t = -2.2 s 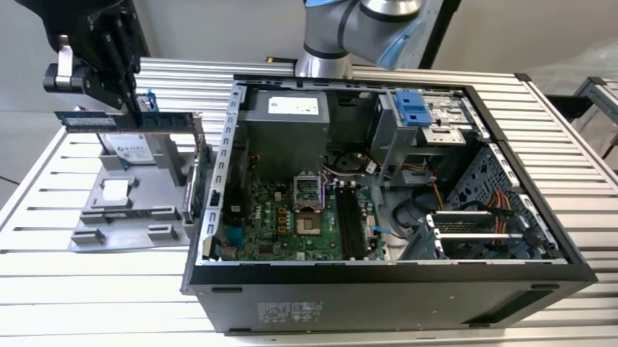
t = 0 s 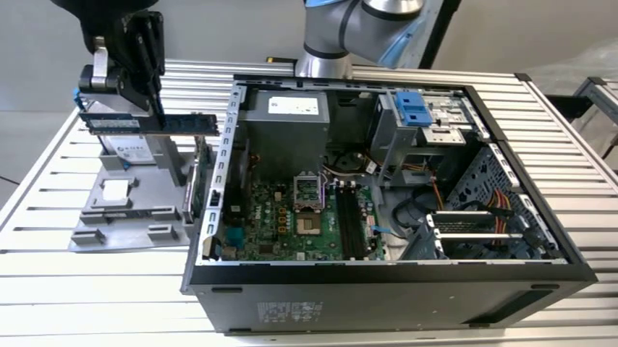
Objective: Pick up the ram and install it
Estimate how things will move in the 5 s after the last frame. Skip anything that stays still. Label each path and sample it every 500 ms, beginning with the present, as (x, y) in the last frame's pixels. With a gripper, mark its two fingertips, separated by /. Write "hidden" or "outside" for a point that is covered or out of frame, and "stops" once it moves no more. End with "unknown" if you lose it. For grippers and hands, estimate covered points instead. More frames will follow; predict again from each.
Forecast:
blue RAM stick: (151, 124) (156, 124) (163, 125) (168, 126) (174, 126) (180, 127) (185, 127) (191, 128) (195, 128) (199, 129) (204, 129)
gripper: (157, 125)/(157, 125) (162, 125)/(162, 125) (168, 125)/(168, 125) (174, 126)/(174, 126) (180, 126)/(180, 126) (186, 127)/(186, 127) (191, 127)/(191, 127) (196, 127)/(196, 127) (201, 128)/(201, 128) (207, 128)/(207, 128) (211, 129)/(211, 129)

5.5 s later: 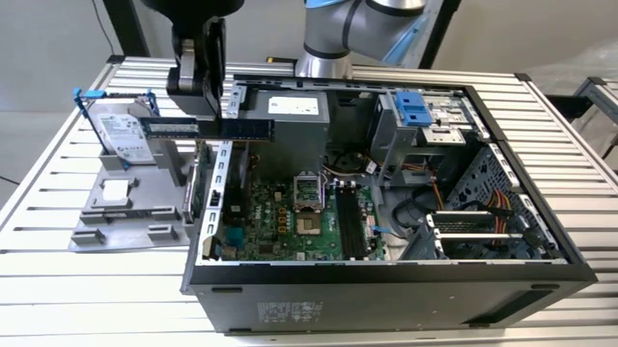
blue RAM stick: (208, 129) (211, 129) (214, 130) (216, 131) (219, 131) (222, 132) (225, 132) (228, 132) (230, 133) (233, 133) (236, 133)
gripper: (214, 130)/(214, 130) (216, 130)/(216, 130) (218, 131)/(218, 131) (220, 131)/(220, 131) (223, 132)/(223, 132) (226, 132)/(226, 132) (229, 133)/(229, 133) (233, 133)/(233, 133) (235, 134)/(235, 134) stops

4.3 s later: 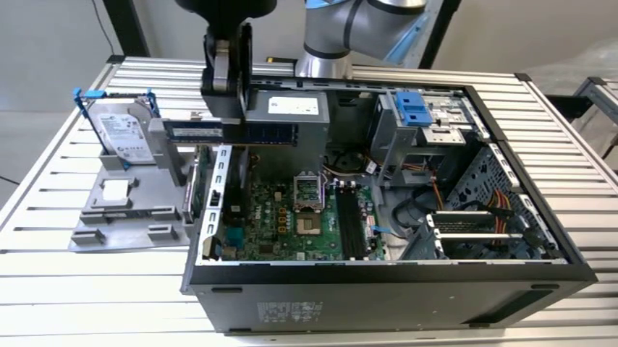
blue RAM stick: (232, 133) (234, 133) (237, 133) (239, 134) (243, 134) (246, 134) (250, 135) (255, 135) (259, 135) (263, 135) (267, 136)
gripper: (237, 134)/(237, 134) (239, 134)/(239, 134) (241, 135)/(241, 135) (244, 135)/(244, 135) (248, 135)/(248, 135) (251, 135)/(251, 135) (255, 136)/(255, 136) (259, 136)/(259, 136) (263, 136)/(263, 136) (267, 136)/(267, 136) (272, 137)/(272, 137)

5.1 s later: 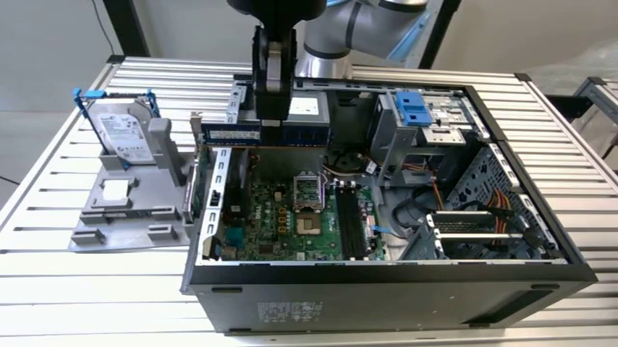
blue RAM stick: (267, 136) (272, 136) (276, 136) (280, 137) (285, 137) (290, 137) (295, 137) (301, 137) (306, 137) (311, 138) (317, 138)
gripper: (273, 137)/(273, 137) (277, 137)/(277, 137) (282, 137)/(282, 137) (287, 138)/(287, 138) (291, 138)/(291, 138) (296, 138)/(296, 138) (302, 139)/(302, 139) (307, 139)/(307, 139) (313, 139)/(313, 139) (317, 139)/(317, 139) (322, 140)/(322, 140)

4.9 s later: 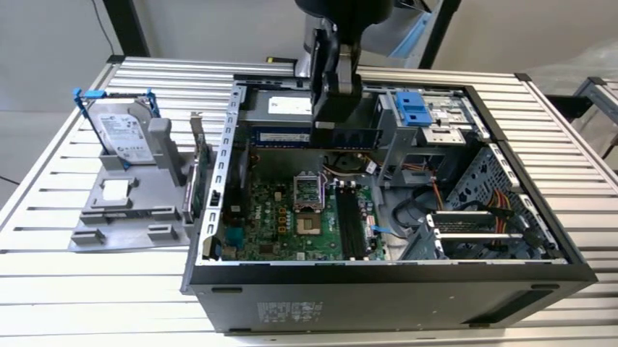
blue RAM stick: (316, 138) (322, 138) (328, 139) (334, 140) (340, 140) (347, 140) (353, 141) (360, 141) (366, 142) (372, 142) (380, 143)
gripper: (320, 139)/(320, 139) (327, 140)/(327, 140) (333, 140)/(333, 140) (339, 141)/(339, 141) (345, 141)/(345, 141) (351, 141)/(351, 141) (357, 142)/(357, 142) (363, 142)/(363, 142) (369, 142)/(369, 142) (375, 143)/(375, 143) (382, 143)/(382, 143)

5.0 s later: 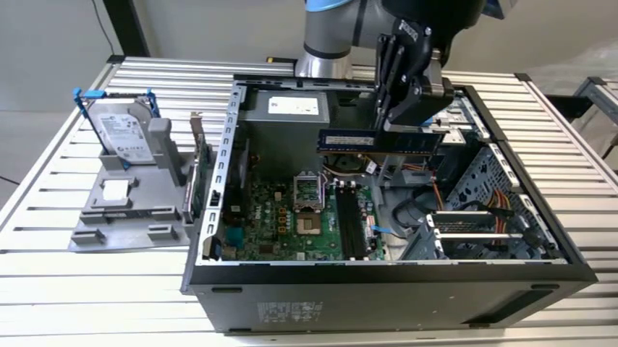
blue RAM stick: (380, 143) (383, 143) (385, 141) (383, 136) (382, 132) (381, 127) (380, 122) (379, 120) (380, 120) stops
gripper: (382, 143)/(382, 143) (387, 143)/(387, 143) (388, 143)/(388, 143) (388, 142)/(388, 142) (388, 142)/(388, 142) (384, 133)/(384, 133) (381, 123)/(381, 123) (380, 121)/(380, 121) (381, 121)/(381, 121) stops

